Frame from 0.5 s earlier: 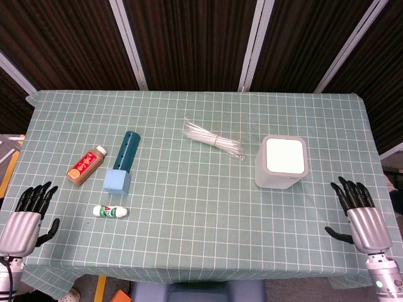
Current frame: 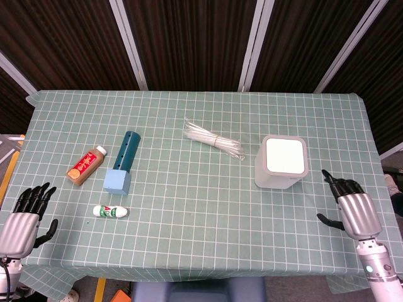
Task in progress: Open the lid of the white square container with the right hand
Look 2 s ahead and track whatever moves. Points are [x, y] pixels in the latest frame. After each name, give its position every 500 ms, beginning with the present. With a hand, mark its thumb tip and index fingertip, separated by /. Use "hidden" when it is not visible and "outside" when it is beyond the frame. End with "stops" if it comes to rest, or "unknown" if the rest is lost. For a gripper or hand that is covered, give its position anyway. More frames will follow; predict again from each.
white square lid: [285, 155] [285, 155] [285, 155] [286, 154] [289, 139]
left robot hand: [55, 220]/[55, 187] [50, 221]/[49, 189] stops
right robot hand: [318, 215]/[323, 171] [307, 194]/[296, 163] [295, 196]/[283, 166] [295, 195]/[283, 164] [306, 189]/[297, 157]

